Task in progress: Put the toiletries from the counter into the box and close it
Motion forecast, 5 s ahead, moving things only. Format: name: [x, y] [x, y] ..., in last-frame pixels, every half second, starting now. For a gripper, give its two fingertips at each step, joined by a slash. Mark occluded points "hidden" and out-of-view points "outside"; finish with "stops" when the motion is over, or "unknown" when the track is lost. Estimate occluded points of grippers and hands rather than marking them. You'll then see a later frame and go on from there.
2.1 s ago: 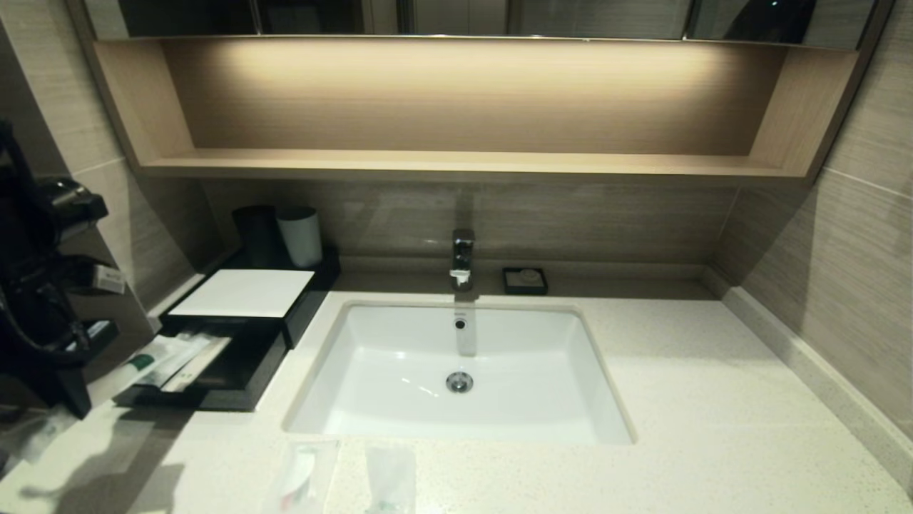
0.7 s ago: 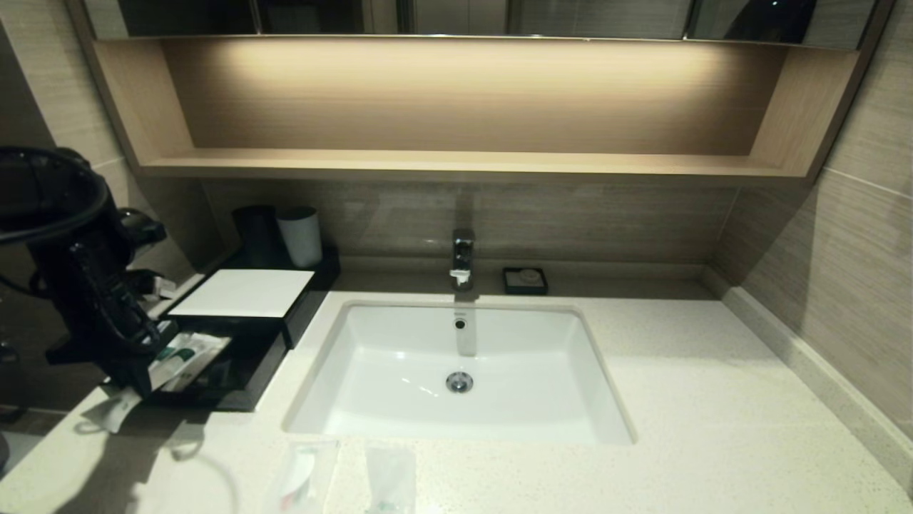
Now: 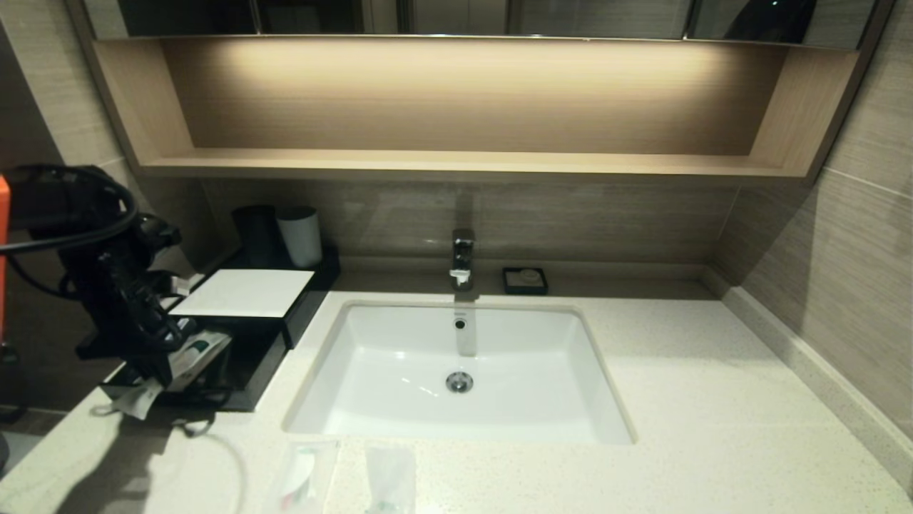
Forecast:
long white toiletry packet: [167, 373] [174, 365] [177, 361] stops
robot's left gripper: [162, 385]/[164, 385] [171, 375]/[172, 375] [176, 369]/[177, 369] [180, 366]/[181, 366] [186, 361]/[187, 361] [190, 358]/[191, 358] [195, 354]/[196, 353] [197, 354]/[198, 354] [196, 353]/[198, 353] [173, 350]/[214, 350] [145, 326]/[208, 326]

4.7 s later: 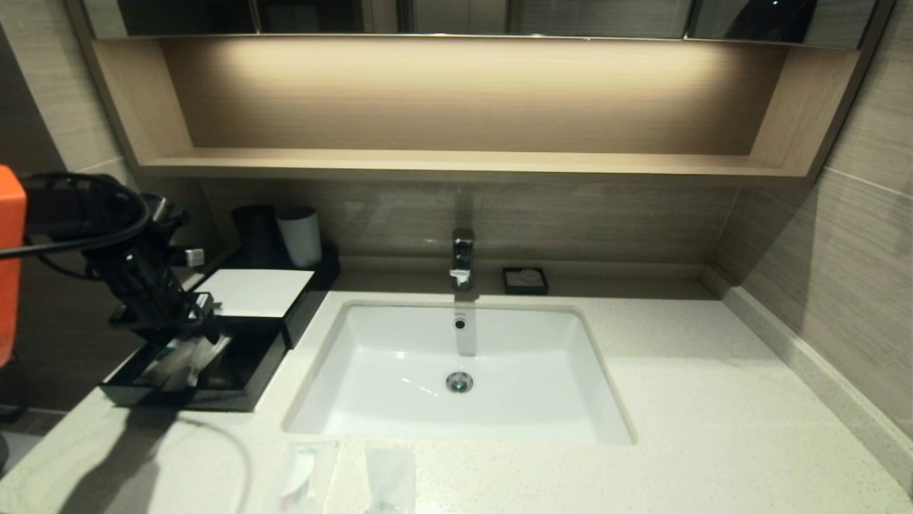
robot's left gripper: [162, 343]/[214, 343] [138, 308]/[196, 308] [198, 333]/[200, 333] [250, 390]/[252, 390] [281, 430]/[283, 430] [300, 429]/[302, 429] [297, 438]/[299, 438] [292, 455]/[294, 455] [276, 465]/[278, 466] [271, 466]/[273, 467] [271, 458]/[295, 478]

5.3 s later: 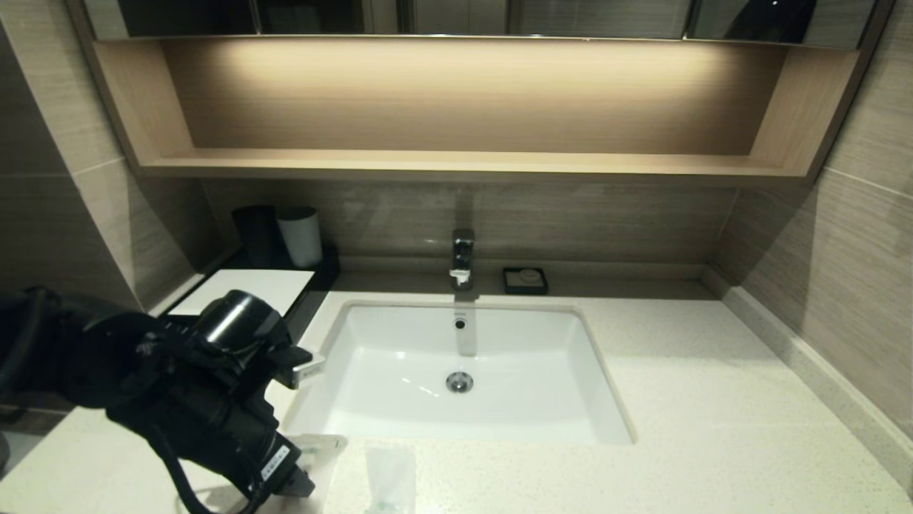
clear sachet with red contents: [305, 473] [307, 473] [308, 473] [309, 473] [310, 473] [310, 473] [295, 446] [280, 417] [253, 383] [209, 344] [216, 345]
robot's left gripper: [271, 456]/[308, 490] [268, 453]/[312, 499] [269, 454]/[314, 505] [271, 457]/[317, 508] [270, 459]/[316, 512] [273, 459]/[315, 508] [289, 475]/[296, 483] [284, 463]/[285, 464] [229, 377]/[231, 378] [196, 345]/[198, 346] [206, 344]/[208, 344]

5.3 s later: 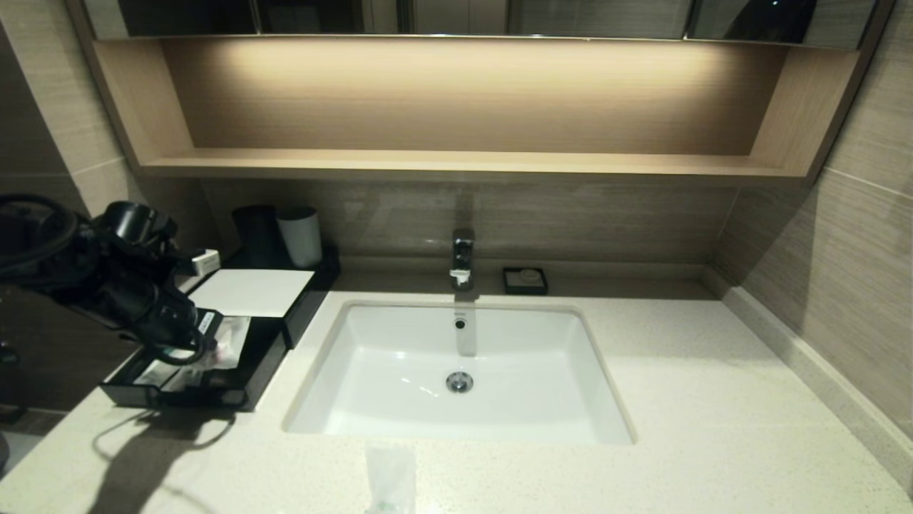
clear sachet with red contents: [220, 346] [229, 348] [232, 348] [235, 347] [237, 345] [239, 347] [240, 347] [240, 347] [240, 347] [240, 347] hidden
robot's left gripper: [210, 348]/[211, 348] [217, 352]/[219, 352] [224, 348]/[226, 348] [229, 345]/[231, 346] [236, 338]/[237, 338] [225, 329]/[250, 329] [190, 330]/[241, 331] [170, 345]/[207, 345] [219, 373]/[221, 373] [292, 415]/[294, 416] [331, 423]/[332, 424]

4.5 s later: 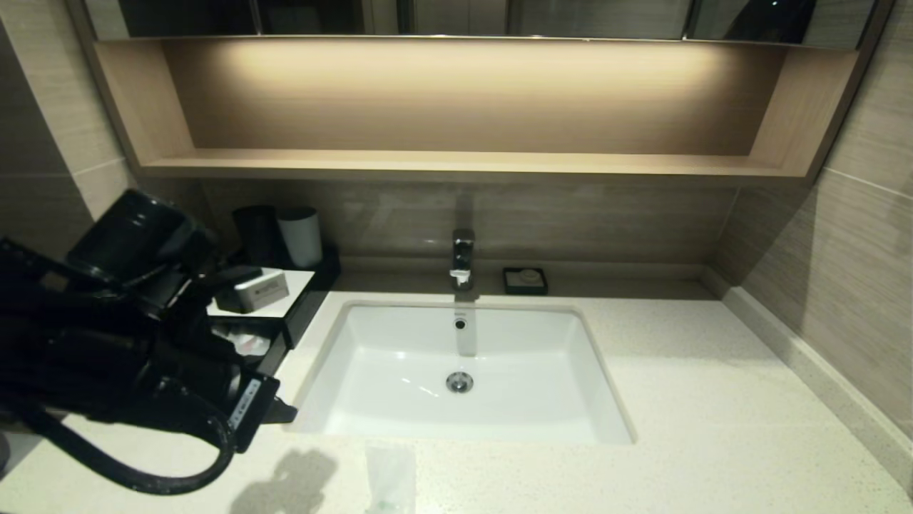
robot's left gripper: [288, 412]/[290, 412] [329, 422]/[331, 423] [343, 420]/[345, 420] [349, 427]/[351, 428] [355, 437]/[356, 438] [359, 433]/[364, 436] [347, 432]/[378, 450] [347, 426]/[388, 449] [350, 422]/[394, 448] [358, 426]/[404, 454] [363, 428]/[409, 458]

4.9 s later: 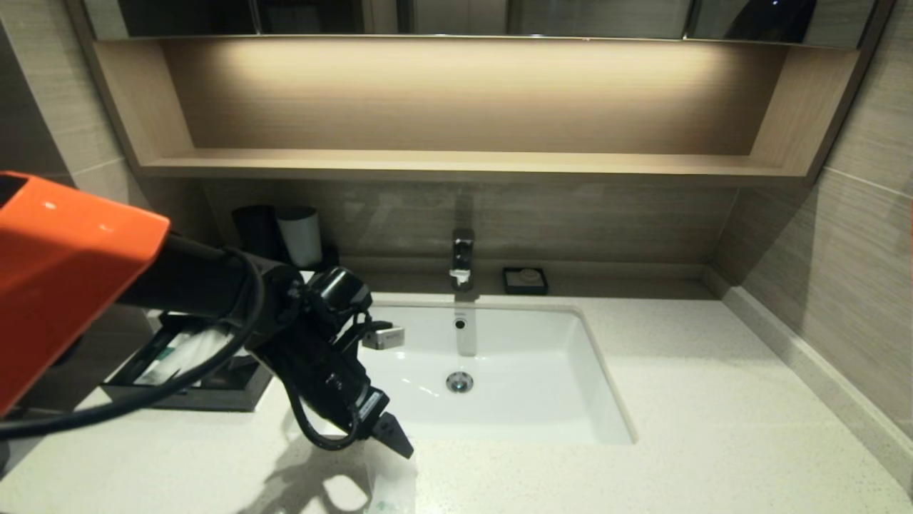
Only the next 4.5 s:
robot's left gripper: [363, 428]/[409, 457] [371, 435]/[403, 455] [384, 444]/[385, 445] [378, 437]/[379, 438] [362, 430]/[364, 431] [358, 439]/[359, 440] [347, 440]/[372, 456] [349, 440]/[382, 467] [355, 438]/[393, 469] [363, 436]/[402, 471]

